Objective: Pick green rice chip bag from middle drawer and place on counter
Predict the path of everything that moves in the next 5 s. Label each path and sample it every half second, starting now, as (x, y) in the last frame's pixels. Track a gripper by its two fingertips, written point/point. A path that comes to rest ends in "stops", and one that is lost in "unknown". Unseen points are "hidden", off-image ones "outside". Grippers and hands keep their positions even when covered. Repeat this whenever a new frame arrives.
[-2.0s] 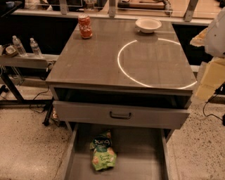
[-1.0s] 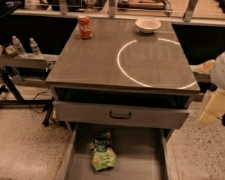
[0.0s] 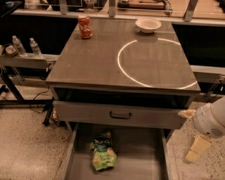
robot gripper with yellow fingers: (186, 162)/(179, 114) (182, 169)/(176, 124) (179, 175)/(173, 134) (174, 179)/(169, 142) (169, 179)/(163, 146) (149, 179)/(148, 151) (124, 179)/(133, 148) (118, 177)/(131, 147) (102, 170)/(124, 145) (96, 163)/(122, 143) (91, 160)/(120, 142)

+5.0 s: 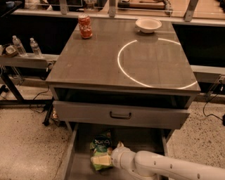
green rice chip bag: (103, 151) (103, 151) (103, 151) (103, 151) (102, 152) (105, 152) (116, 147) (126, 148) (132, 165) (142, 161) (151, 158)
robot gripper with yellow fingers: (91, 160)/(120, 142) (88, 158)/(118, 141) (84, 160)/(114, 142) (88, 158)/(114, 144) (92, 157)/(111, 147) (98, 156)/(112, 148) (110, 150)/(123, 144) (121, 153)/(133, 145) (128, 171)/(139, 161) (138, 168)/(148, 158) (148, 166)/(158, 155)

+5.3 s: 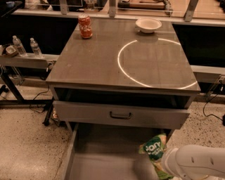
green rice chip bag: (157, 156) (166, 151) (172, 147) (174, 145) hidden hidden hidden (214, 126) (219, 114) (222, 103) (224, 91)
robot gripper with yellow fingers: (154, 164)/(164, 153) (163, 158)/(172, 148) (170, 153)/(178, 144) (178, 151)/(185, 143) (188, 156)/(195, 146) (197, 160)/(205, 150) (206, 150)/(215, 140) (214, 135)/(223, 125) (220, 124)/(224, 113) (223, 113)/(224, 102) (224, 102)/(224, 90)

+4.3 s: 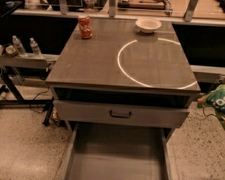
green rice chip bag: (222, 107) (223, 95) (224, 84) (220, 72) (205, 70) (200, 62) (192, 53) (183, 45) (166, 44) (144, 42) (137, 42)
robot gripper with yellow fingers: (223, 117)/(224, 106) (224, 105)/(224, 94) (224, 94)/(224, 82) (219, 82)/(222, 71) (202, 79)/(214, 69) (198, 73)/(210, 62) (192, 63)/(204, 52) (184, 56)/(196, 44) (166, 54)/(178, 43) (145, 52)/(156, 40) (138, 51)/(149, 39)

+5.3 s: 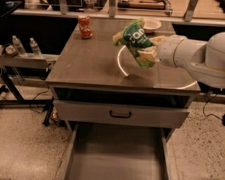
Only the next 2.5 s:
green rice chip bag: (137, 43) (137, 52) (137, 60) stops
robot gripper with yellow fingers: (137, 51)/(149, 39) (134, 55)/(149, 37) (131, 63)/(157, 29) (138, 63)/(172, 20) (162, 51)/(198, 8) (178, 43)/(215, 0)

